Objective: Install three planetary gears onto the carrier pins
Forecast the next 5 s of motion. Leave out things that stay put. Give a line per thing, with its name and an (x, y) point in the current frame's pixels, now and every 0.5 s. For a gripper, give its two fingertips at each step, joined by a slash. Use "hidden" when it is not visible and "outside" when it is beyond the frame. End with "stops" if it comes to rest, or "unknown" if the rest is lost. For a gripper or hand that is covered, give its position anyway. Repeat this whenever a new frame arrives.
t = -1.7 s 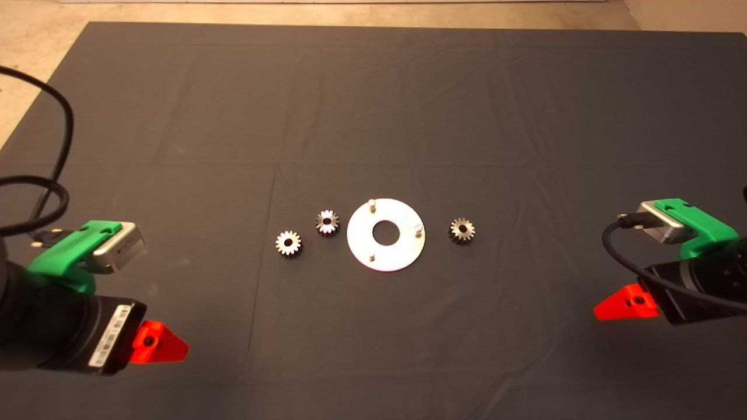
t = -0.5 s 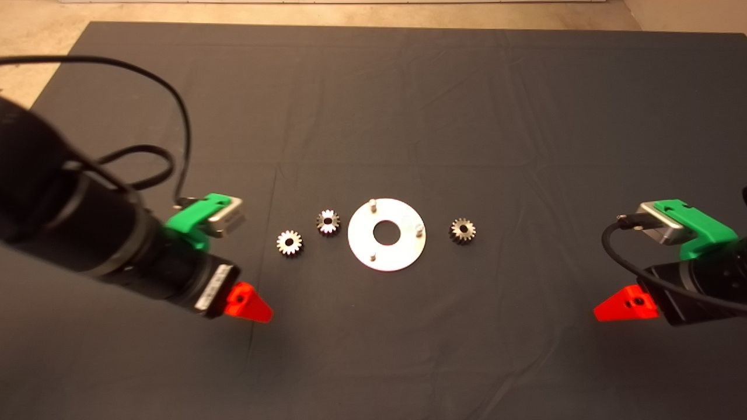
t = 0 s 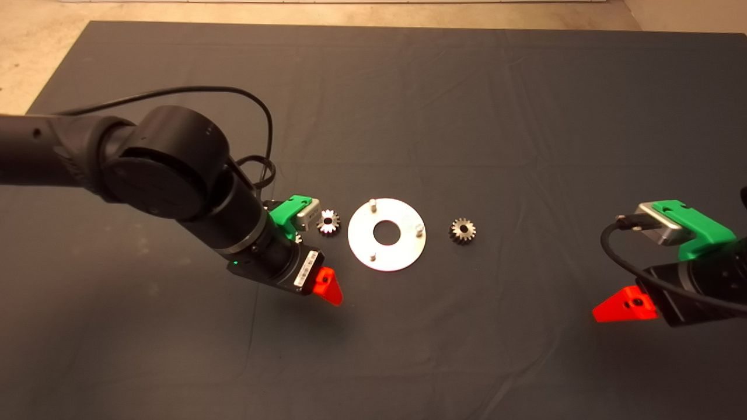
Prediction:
robot's left gripper: (278, 286)/(333, 299) (282, 252)/(335, 258) (262, 237)/(314, 246) (259, 243)/(310, 251) (260, 242)/(311, 249) (264, 238)/(312, 245) (268, 245)/(316, 252) (270, 245)/(314, 252) (275, 242)/(312, 247) stops

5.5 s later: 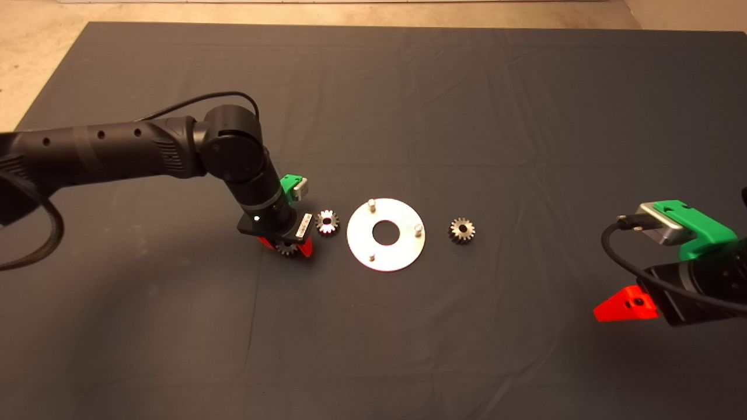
small steel gear: (287, 245) (286, 246) (286, 246) (286, 246) (286, 246) (286, 246) (288, 242) (294, 232) (306, 224) (320, 220) (331, 213)
robot's left gripper: (278, 249)/(307, 253) (280, 249)/(305, 252) (282, 249)/(303, 252) (283, 249)/(302, 252) (283, 250)/(301, 252) (284, 249)/(300, 252) (284, 250)/(300, 253) (286, 227)/(303, 230) (316, 227)/(333, 231) (316, 217)/(332, 221) (333, 209)/(349, 213)
robot's right gripper: (603, 315)/(674, 306) (603, 315)/(674, 306) (601, 306)/(669, 296) (570, 275)/(630, 263) (532, 266)/(587, 252) (502, 254)/(554, 240) (498, 252)/(550, 237) (497, 252)/(550, 237) (495, 255)/(547, 242) (494, 256)/(545, 242) (486, 260)/(536, 246)

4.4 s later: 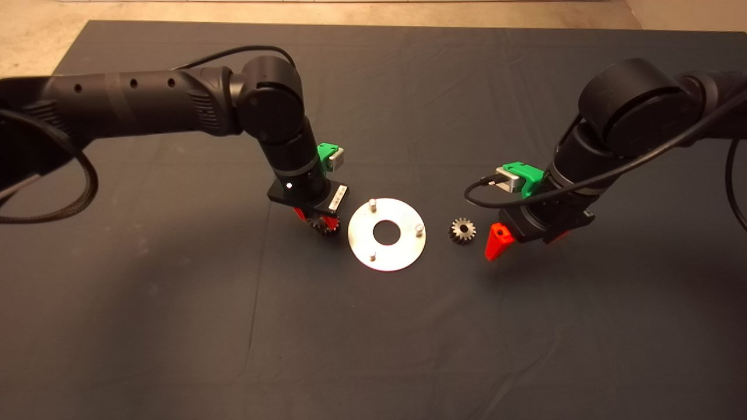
small steel gear: (317, 222) (329, 214) (342, 209) (355, 207) (359, 205) (362, 202) (360, 195) (360, 193) (363, 195) stops
robot's left gripper: (315, 222)/(331, 226) (332, 208)/(348, 212) (349, 211)/(365, 216) (349, 205)/(364, 212) (349, 203)/(364, 209) (360, 201)/(376, 206) (353, 192)/(369, 196) (356, 194)/(373, 197) (359, 196)/(375, 199) stops

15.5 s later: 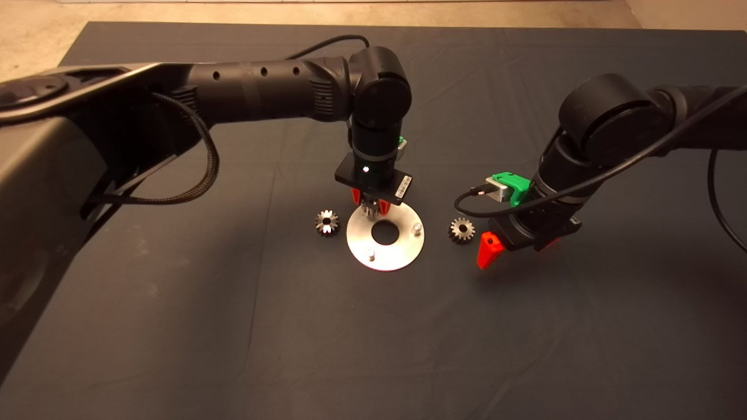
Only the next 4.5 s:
robot's left gripper: (366, 207)/(382, 212) (366, 207)/(382, 213) (366, 207)/(382, 213) (366, 206)/(381, 213) (363, 202)/(378, 210) (363, 201)/(377, 209) (359, 193)/(373, 201) (361, 195)/(376, 203) (360, 195)/(377, 203) (352, 190)/(375, 201)

